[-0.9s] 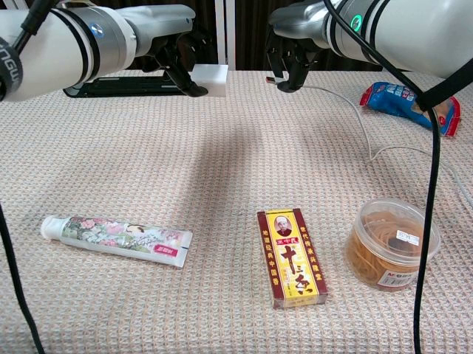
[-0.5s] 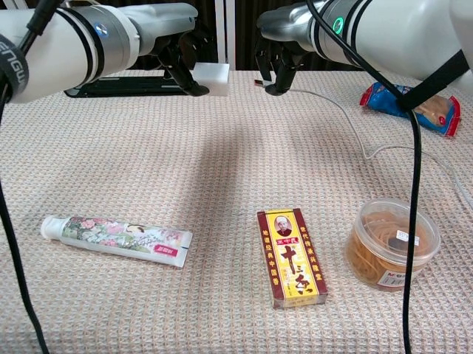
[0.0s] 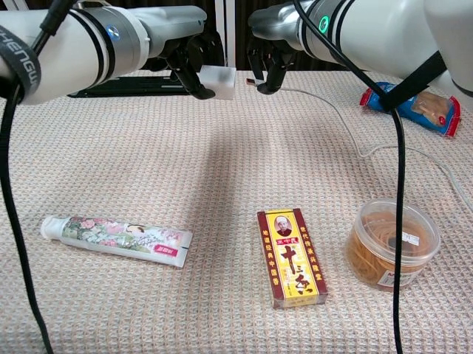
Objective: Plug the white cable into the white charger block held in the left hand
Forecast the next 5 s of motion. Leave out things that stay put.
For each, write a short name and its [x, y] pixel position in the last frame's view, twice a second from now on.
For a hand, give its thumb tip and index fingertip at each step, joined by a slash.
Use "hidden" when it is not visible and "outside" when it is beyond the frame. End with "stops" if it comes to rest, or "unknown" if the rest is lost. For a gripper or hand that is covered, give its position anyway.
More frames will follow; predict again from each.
white charger block: [217, 82] [222, 84] [221, 85] [221, 86] [222, 86] [220, 88] [219, 87] [221, 85] [220, 87] [218, 89] [205, 113]
white cable: [356, 143] [352, 144] [350, 144] [346, 144] [345, 144] [344, 144] [339, 144] [339, 144] [341, 143] [337, 145] [340, 160]
left hand: [213, 94]/[211, 67] [218, 96]/[221, 68] [218, 98]/[223, 69] [219, 98]/[223, 71] [220, 98]/[225, 71] [219, 101]/[225, 73] [217, 99]/[223, 71] [219, 96]/[225, 69] [218, 100]/[225, 72] [216, 101]/[222, 73] [200, 125]/[212, 98]
right hand: [259, 89]/[259, 80] [253, 92]/[253, 82] [251, 94]/[251, 84] [247, 94]/[247, 83] [246, 93]/[246, 83] [243, 94]/[244, 83] [254, 97]/[253, 86] [253, 95]/[253, 83] [250, 96]/[250, 83] [262, 109]/[262, 77] [336, 97]/[320, 26]

